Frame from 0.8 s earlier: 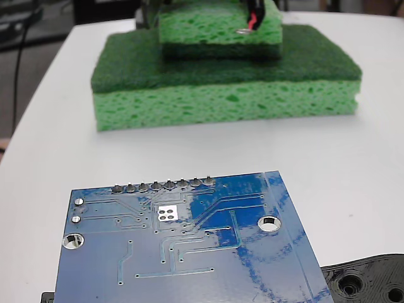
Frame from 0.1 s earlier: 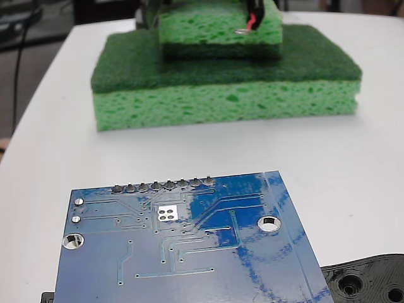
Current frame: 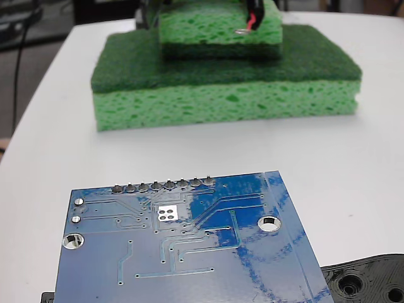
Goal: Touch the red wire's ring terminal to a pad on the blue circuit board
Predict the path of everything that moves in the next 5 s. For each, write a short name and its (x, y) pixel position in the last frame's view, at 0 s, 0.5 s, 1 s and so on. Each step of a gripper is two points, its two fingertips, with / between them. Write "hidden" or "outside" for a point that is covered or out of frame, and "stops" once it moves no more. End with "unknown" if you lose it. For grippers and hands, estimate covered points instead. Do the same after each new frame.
red wire with ring terminal: (249, 25) (251, 25) hidden hidden hidden hidden (182, 131) (178, 158) (172, 171) stops
black robot gripper: (151, 28)/(256, 28) (151, 27)/(257, 27) outside outside outside outside (26, 136)/(187, 83) (26, 157)/(184, 107) (25, 167)/(178, 118) (26, 170)/(177, 120) (27, 172)/(178, 122)

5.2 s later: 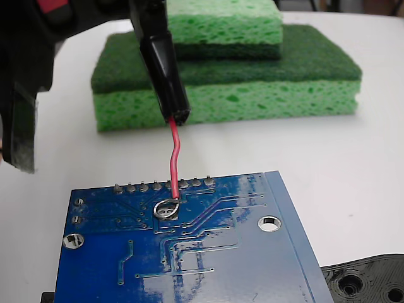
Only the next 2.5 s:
red wire with ring terminal: (174, 174) (209, 23) (240, 16) hidden hidden (248, 25)
black robot gripper: (28, 172)/(179, 122) (56, 41)/(214, 5) (122, 18)/(247, 9) outside outside (150, 27)/(255, 28)

